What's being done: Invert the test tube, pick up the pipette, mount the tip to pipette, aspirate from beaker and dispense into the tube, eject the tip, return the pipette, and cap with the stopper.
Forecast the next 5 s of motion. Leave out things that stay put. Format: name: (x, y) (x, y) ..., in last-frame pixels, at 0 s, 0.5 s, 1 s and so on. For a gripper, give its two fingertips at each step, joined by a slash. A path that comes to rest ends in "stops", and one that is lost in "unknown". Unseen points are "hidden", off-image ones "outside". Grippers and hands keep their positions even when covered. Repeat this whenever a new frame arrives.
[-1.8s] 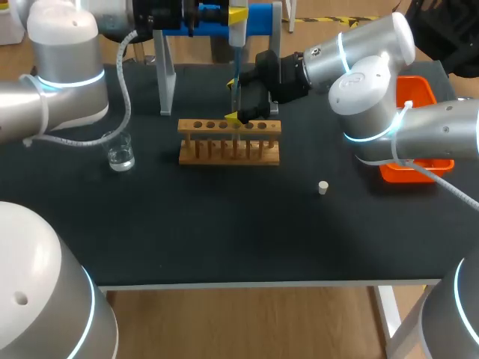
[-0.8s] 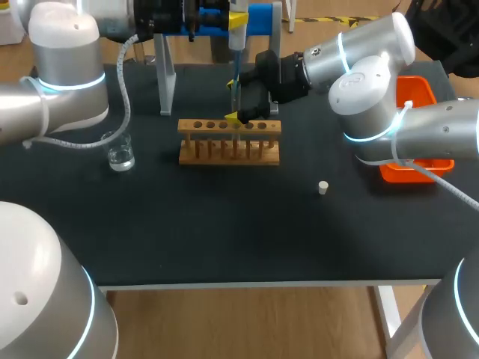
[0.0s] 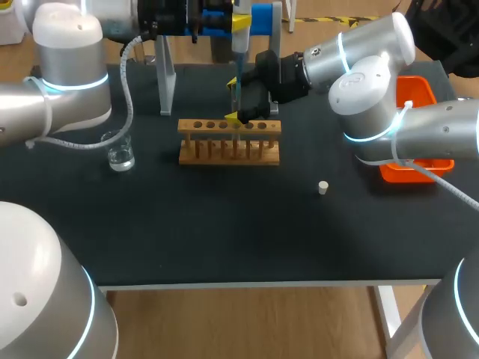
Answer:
robot's right gripper: (225, 118)/(226, 90) (225, 118)/(226, 90) (225, 118)/(226, 90) (225, 118)/(226, 90) (225, 118)/(226, 90) (225, 118)/(226, 90) (225, 118)/(226, 90) (228, 117)/(229, 89) (251, 109)/(254, 82) (272, 81)/(277, 56) (298, 37)/(306, 11)

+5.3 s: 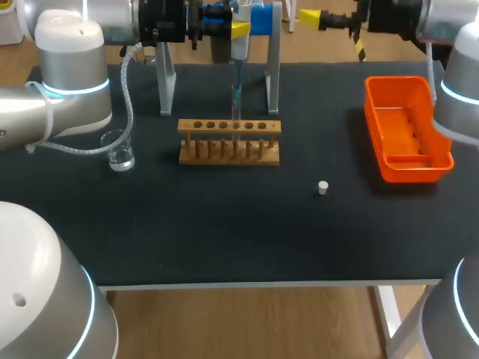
robot's right gripper: (297, 14)/outside outside outside outside outside outside outside outside (231, 1)/(231, 1) outside (280, 0)/outside

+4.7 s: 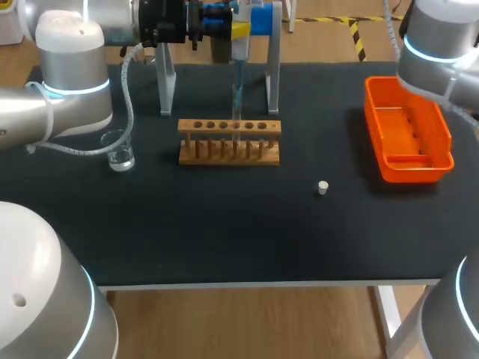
robot's right gripper: outside (298, 30)/outside (279, 94)/(274, 64) (253, 109)/(249, 81) (237, 111)/(236, 83) (226, 115)/(226, 88) (224, 120)/(226, 93) (223, 123)/(226, 95) stops

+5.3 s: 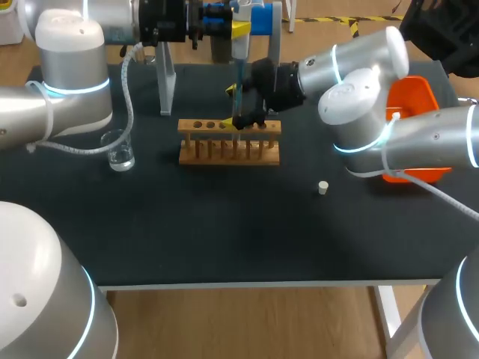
white and blue pipette: (241, 39) (243, 33) (245, 28) (248, 22) (250, 16) (242, 17) (223, 45) (219, 81) (231, 96) (244, 110) (246, 113)
robot's left gripper: (250, 15)/(251, 23) (254, 10)/(254, 18) (257, 3)/(257, 12) outside/(260, 6) outside outside (229, 16)/(231, 26) (234, 74)/(236, 84) (257, 96)/(258, 106) (256, 91)/(258, 100) (255, 90)/(258, 99)

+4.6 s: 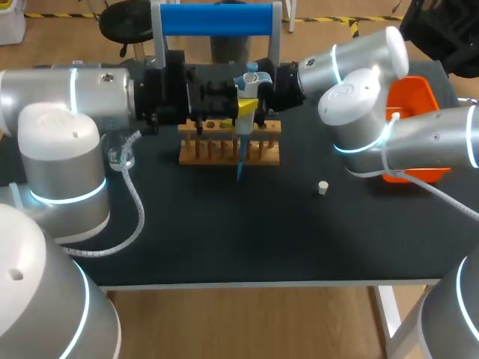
robot's right gripper: (220, 123)/(224, 96) (220, 123)/(224, 96) (230, 117)/(235, 90) (255, 111)/(262, 85) (280, 105)/(286, 79) (308, 103)/(309, 74) (316, 118)/(310, 87) (291, 126)/(286, 96) (270, 133)/(263, 101) (250, 132)/(245, 100) (235, 127)/(234, 99)

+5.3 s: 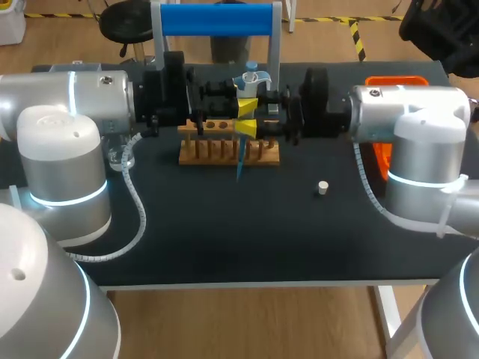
white and blue pipette: (246, 113) (246, 114) (255, 111) (286, 95) (331, 70) (379, 43) (418, 39) (443, 41) (452, 45) stops
robot's left gripper: (255, 90)/(258, 99) (255, 90)/(258, 99) (254, 84)/(259, 105) (252, 78)/(261, 112) stops
robot's right gripper: (232, 123)/(232, 101) (231, 117)/(231, 108) (236, 116)/(235, 107) (271, 101)/(269, 92) (318, 72)/(316, 64) (364, 49)/(364, 40) (408, 41)/(406, 32) (436, 45)/(433, 37) (446, 49)/(442, 41) stops

